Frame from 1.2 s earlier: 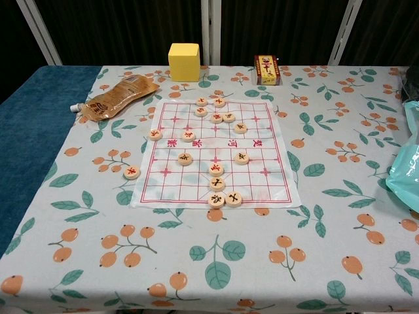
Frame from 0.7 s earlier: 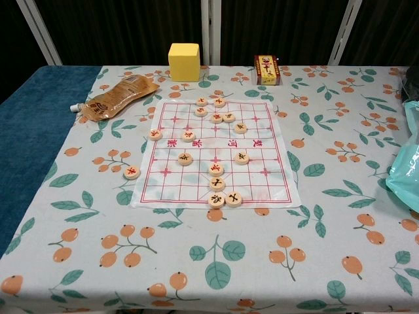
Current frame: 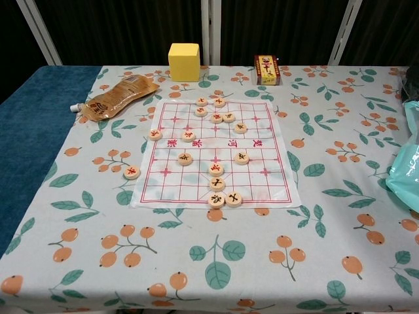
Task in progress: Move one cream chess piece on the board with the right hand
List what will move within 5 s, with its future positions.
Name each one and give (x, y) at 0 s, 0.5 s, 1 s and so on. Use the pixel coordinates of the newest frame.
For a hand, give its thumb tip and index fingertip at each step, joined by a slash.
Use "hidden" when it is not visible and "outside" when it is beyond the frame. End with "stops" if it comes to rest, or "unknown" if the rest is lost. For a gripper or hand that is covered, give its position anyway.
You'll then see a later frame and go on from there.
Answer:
cream chess piece with black character: (217, 184) (217, 184) (217, 184) (217, 184) (217, 184) (217, 184) (215, 182) (219, 178) (235, 163) (237, 169) (236, 171)
right robot hand: outside (308, 156)/(262, 95) (268, 182)/(220, 127) (242, 190)/(202, 150) (230, 188)/(204, 162) (221, 188)/(199, 169) (222, 187)/(208, 174) (226, 183)/(213, 171) (241, 168)/(229, 156) (242, 175)/(220, 148) (270, 154)/(233, 94)

